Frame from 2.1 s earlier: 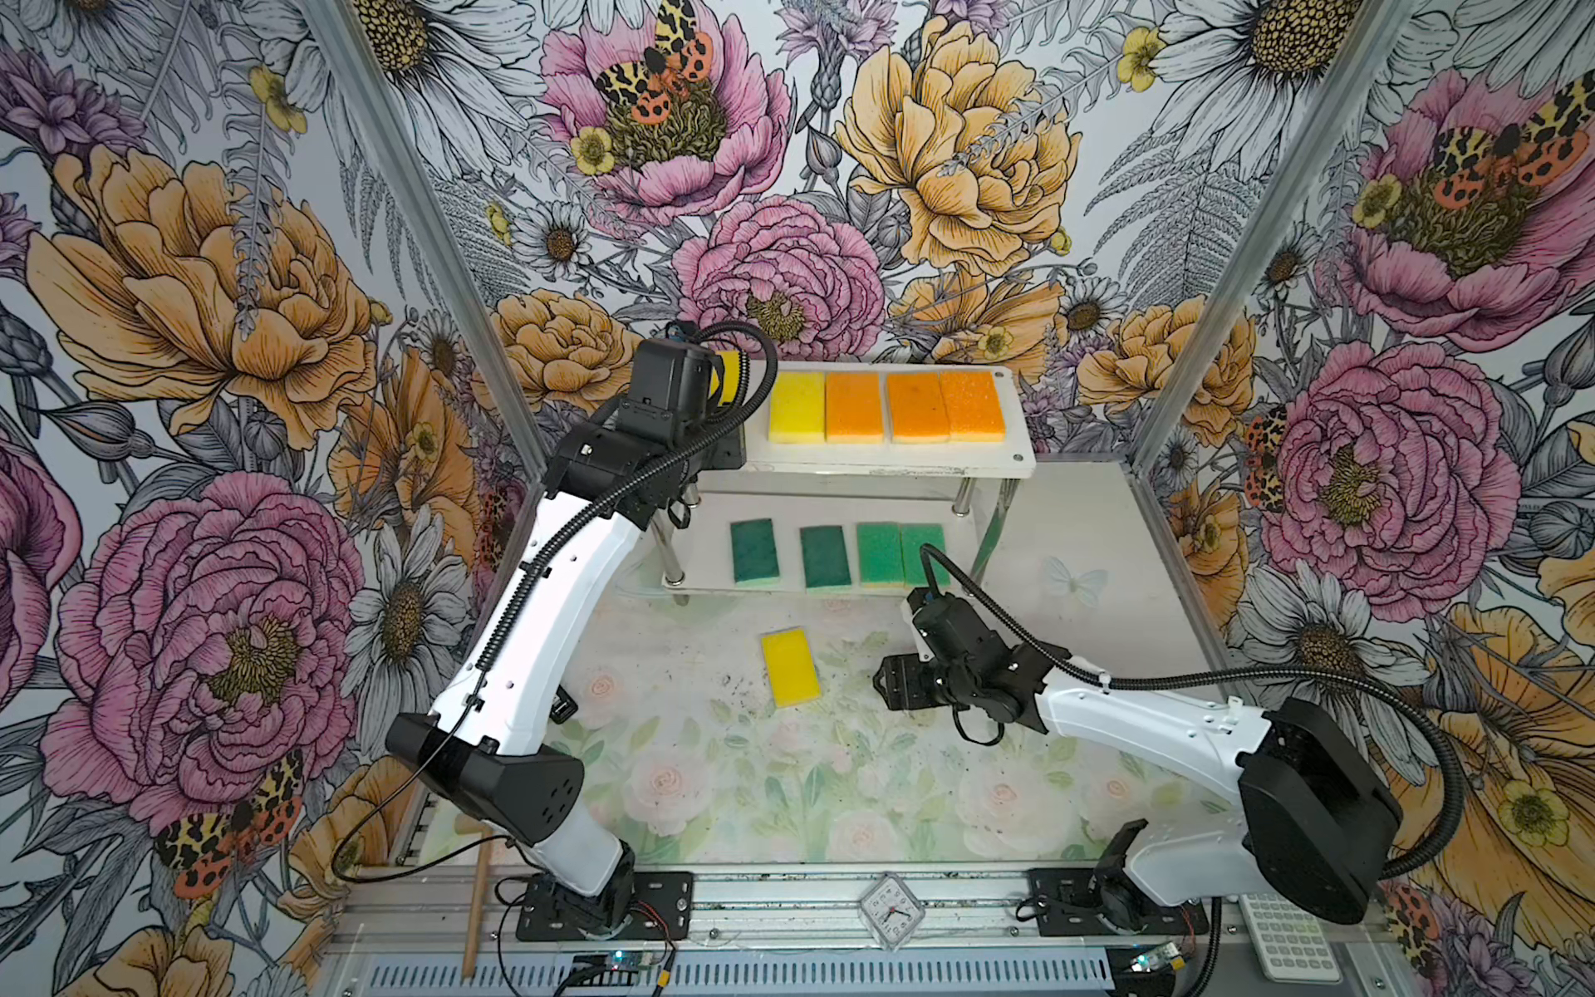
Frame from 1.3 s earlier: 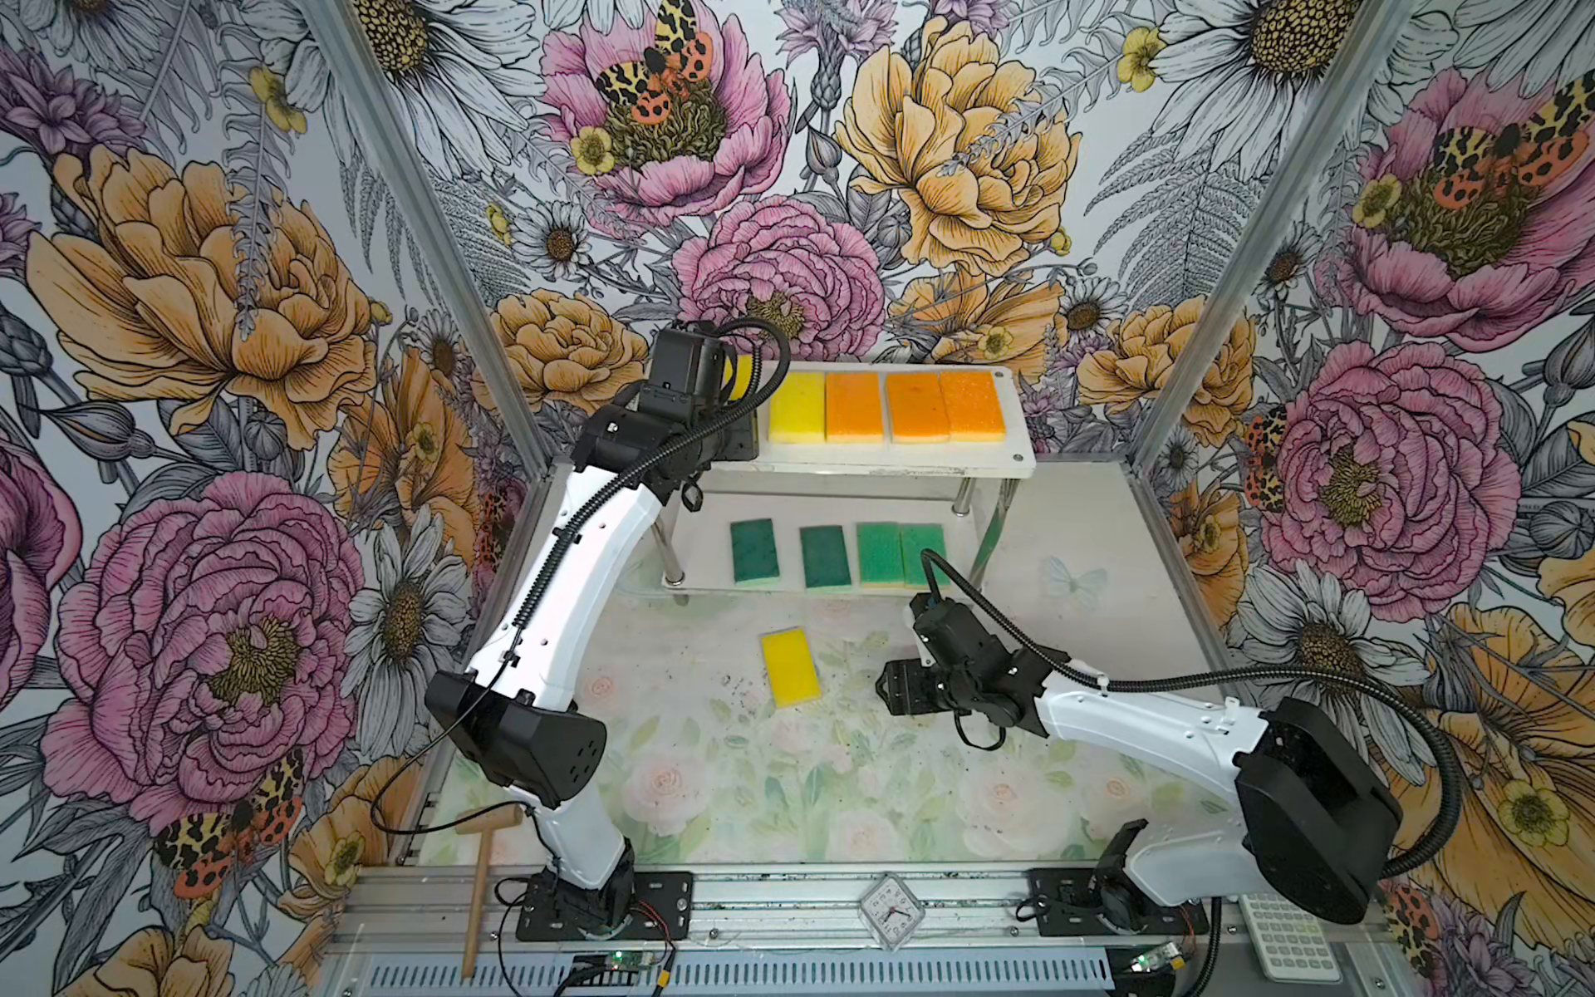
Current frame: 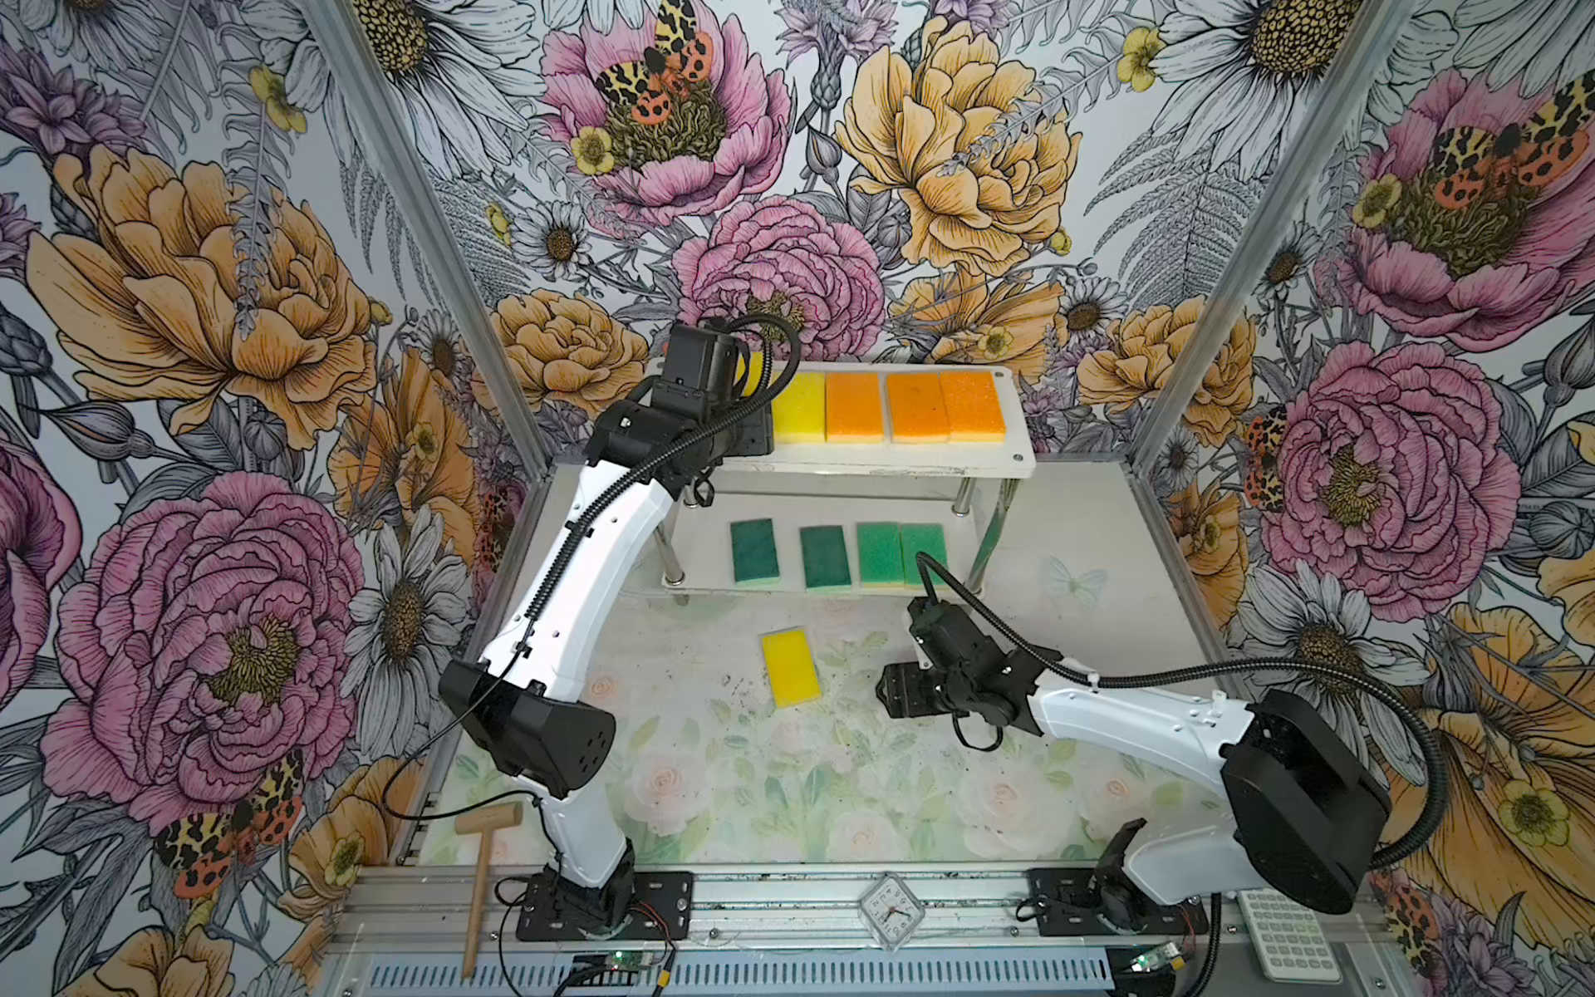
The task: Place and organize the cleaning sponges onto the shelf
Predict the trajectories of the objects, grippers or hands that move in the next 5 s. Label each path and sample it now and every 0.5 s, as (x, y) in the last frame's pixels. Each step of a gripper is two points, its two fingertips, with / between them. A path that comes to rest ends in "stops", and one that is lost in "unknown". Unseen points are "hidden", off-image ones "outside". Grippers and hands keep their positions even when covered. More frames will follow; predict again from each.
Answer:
robot's left gripper: (717, 420)/(766, 418) (716, 417)/(767, 415) (714, 416)/(765, 414) (706, 416)/(760, 412) (714, 418)/(768, 414) (701, 414)/(765, 407) (664, 446)/(744, 439) (664, 651)/(735, 636) (718, 678)/(782, 658) (751, 682)/(813, 664) (764, 695)/(825, 678)

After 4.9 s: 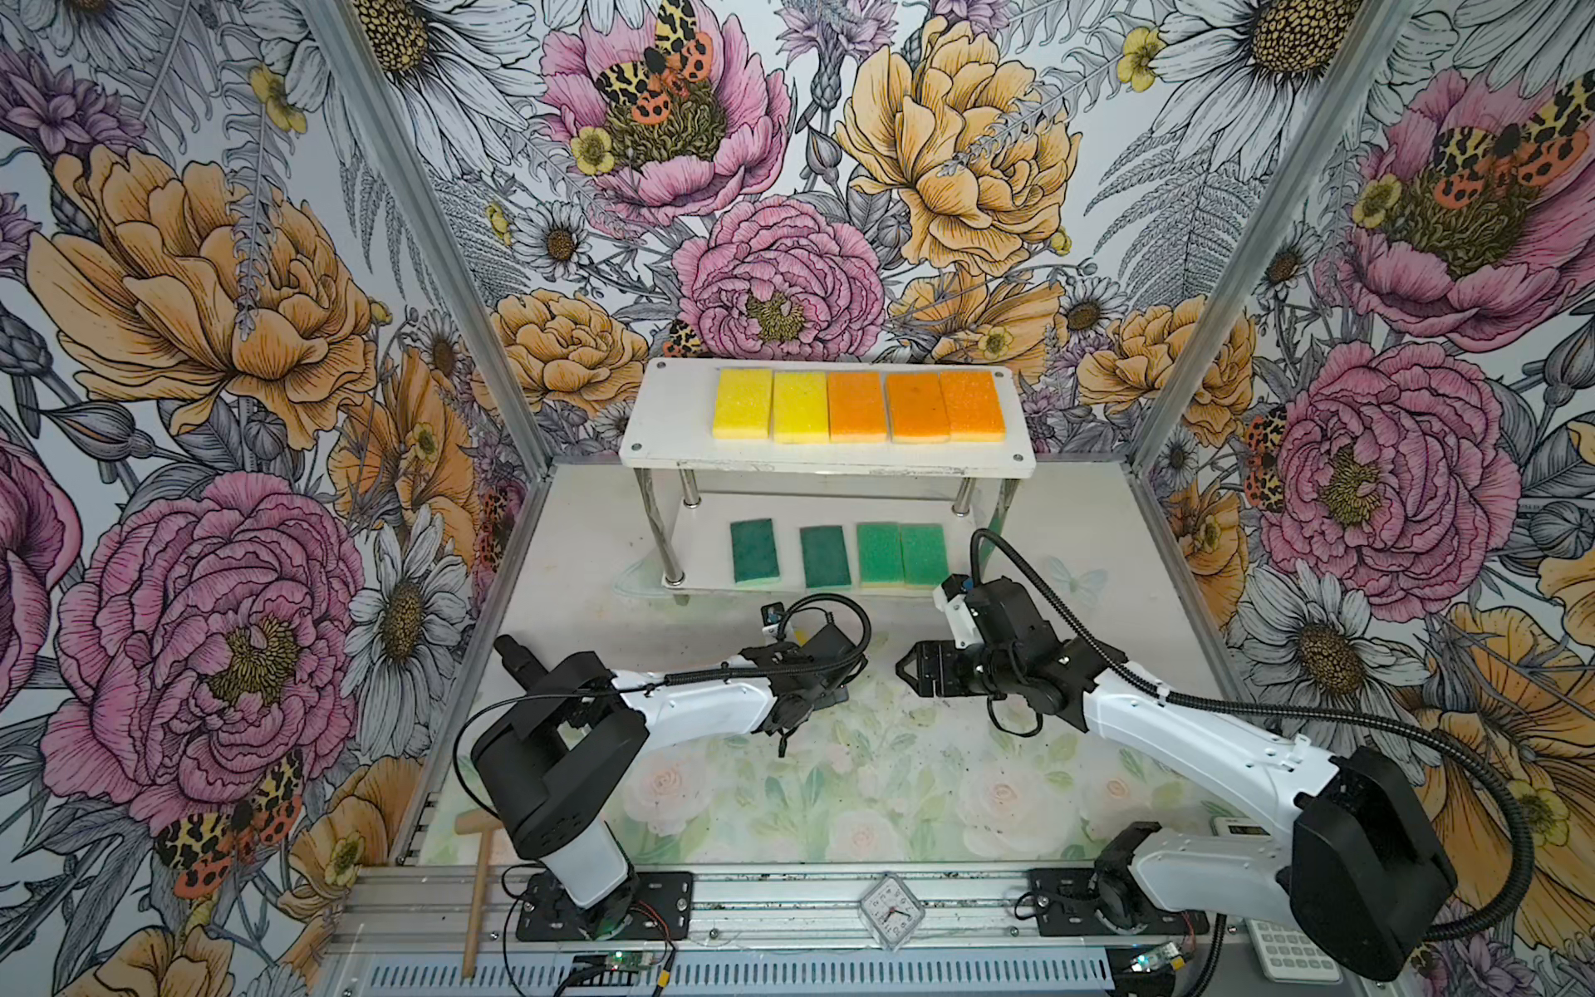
yellow sponge: (790, 665) (790, 665) (792, 665) (797, 654) (792, 617) (716, 548) (654, 481) (645, 420) (651, 385) (668, 386) (673, 386)
robot's left gripper: (766, 691)/(827, 674) (767, 694)/(825, 679) (776, 689)/(815, 680) (785, 697)/(821, 693) (788, 650)/(827, 651) (740, 618)/(782, 620) (610, 520)/(659, 511) (611, 441)/(656, 432) (638, 413)/(679, 407) (652, 409)/(691, 404) (654, 409)/(696, 404)

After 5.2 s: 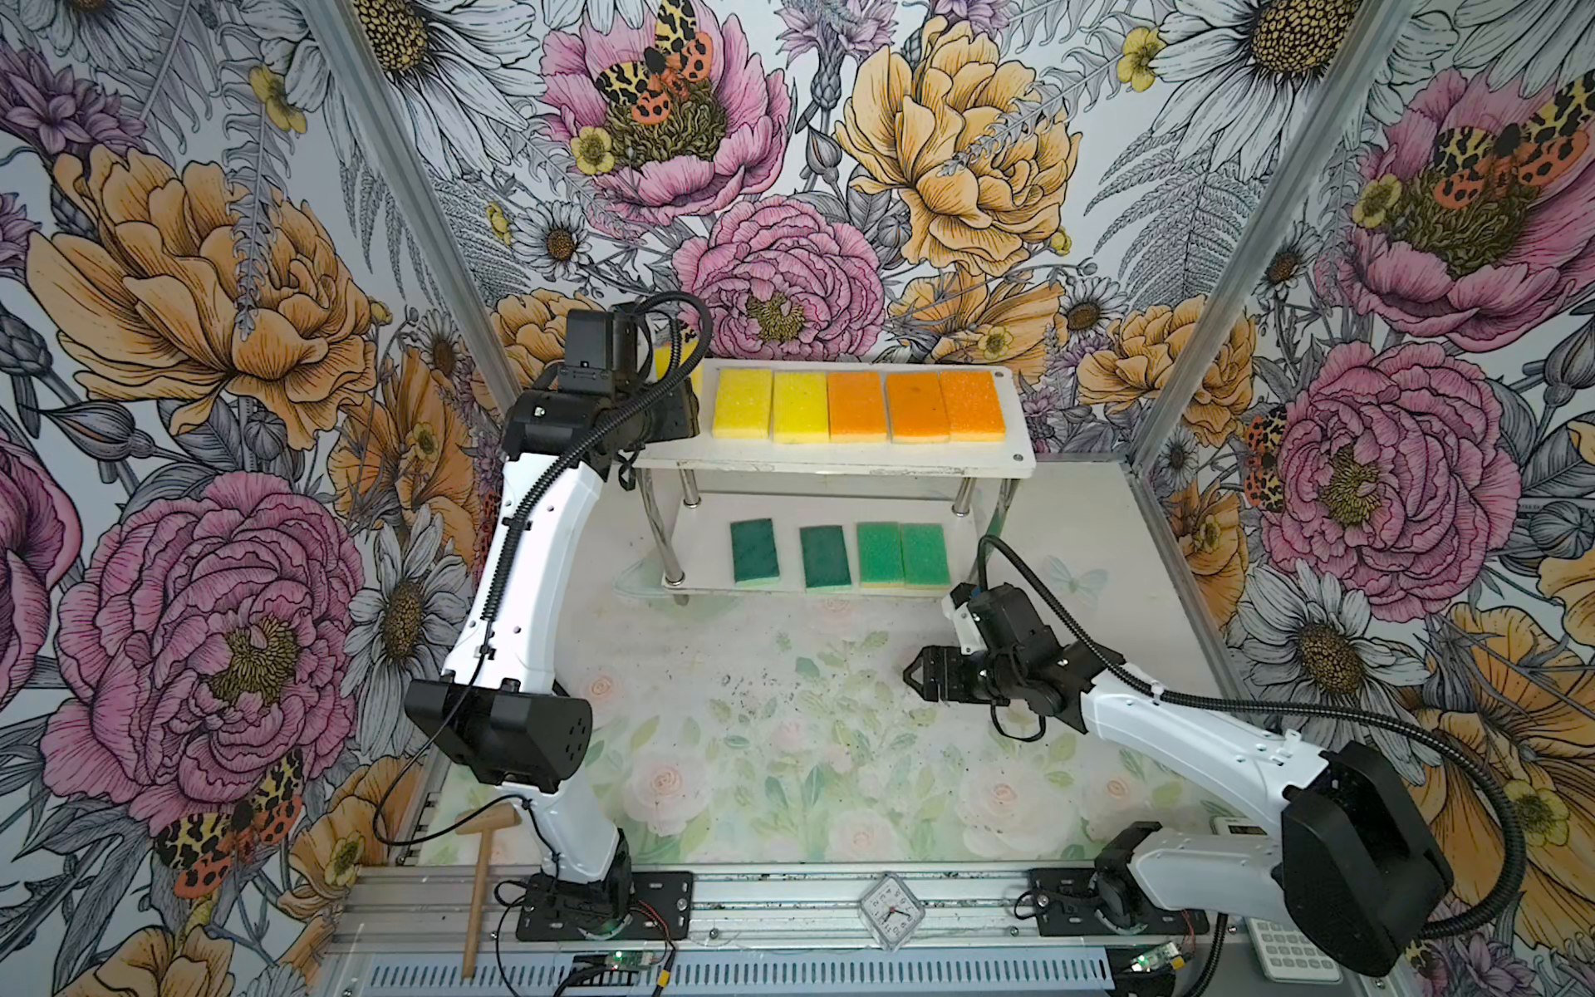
robot's left gripper: (653, 409)/(697, 404) (654, 410)/(701, 404) (653, 413)/(703, 407) (650, 415)/(704, 408) (646, 412)/(702, 404) (636, 410)/(707, 398) (606, 455)/(682, 443) (598, 549)/(667, 538) (583, 599)/(649, 582) (553, 608)/(623, 586) (540, 607)/(609, 583)
robot's right gripper: (906, 676)/(947, 679) (907, 679)/(948, 682) (907, 679)/(948, 682) (907, 679)/(948, 682) (907, 679)/(948, 682) (908, 678)/(948, 680) (916, 644)/(955, 630) (951, 625)/(996, 598) (987, 581)/(1040, 561) (1021, 586)/(1075, 582) (1033, 594)/(1085, 594)

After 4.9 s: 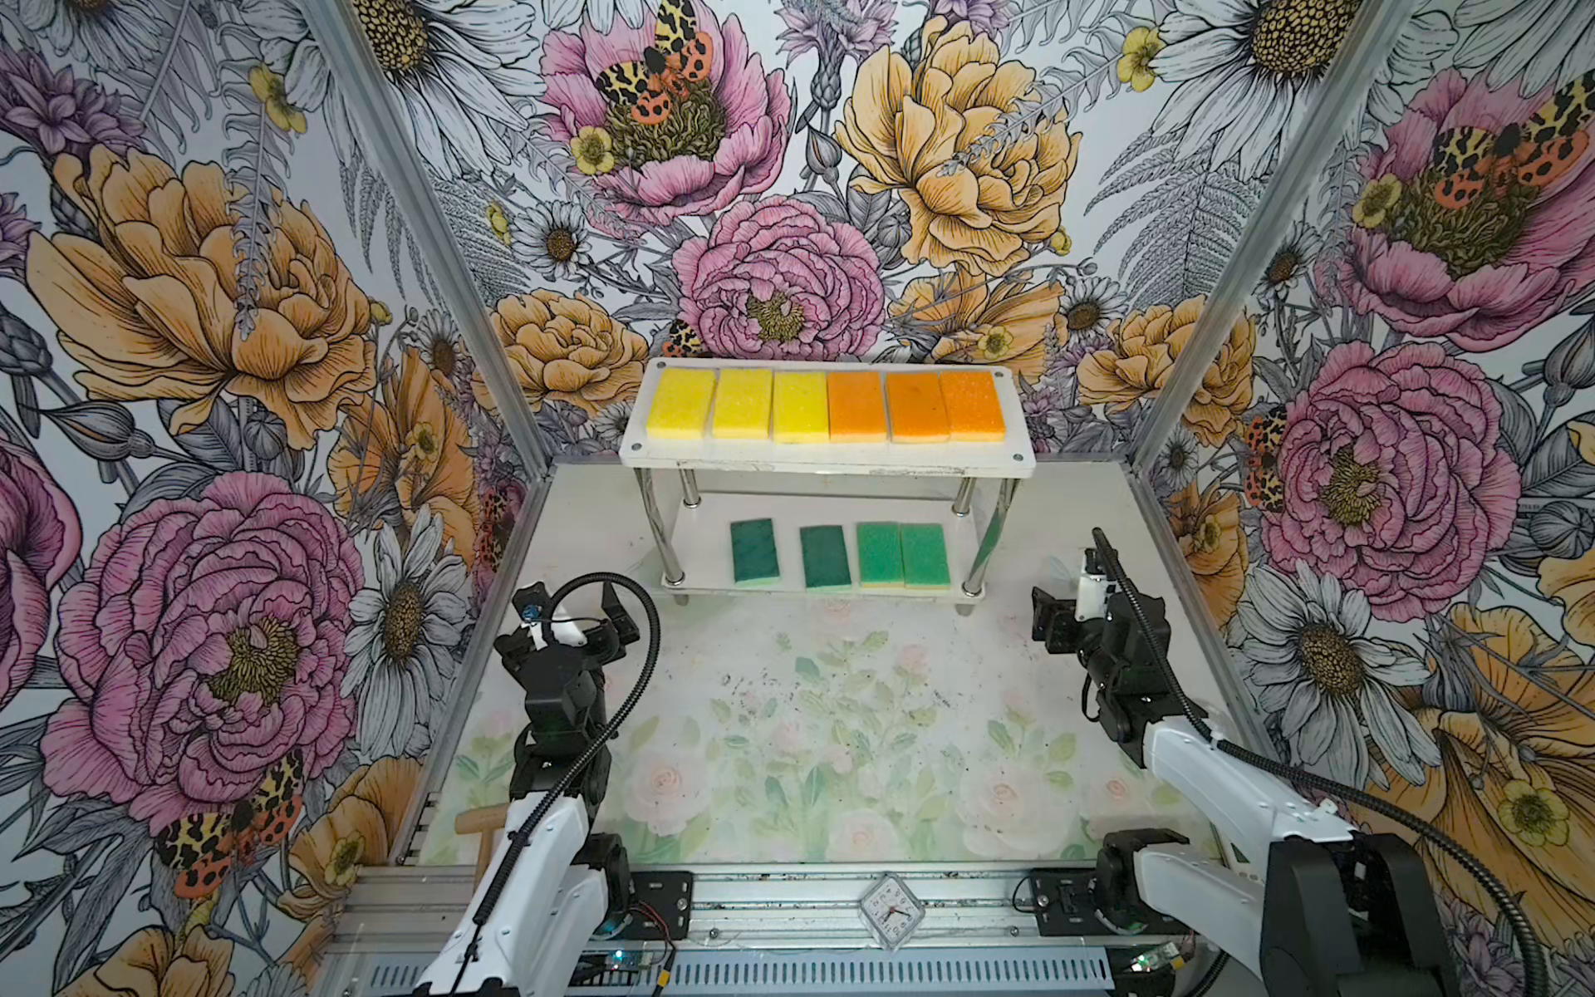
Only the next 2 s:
robot's left gripper: (538, 608)/(607, 583) (554, 600)/(622, 582) (569, 595)/(634, 581) (589, 592)/(651, 582) (603, 574)/(665, 569)

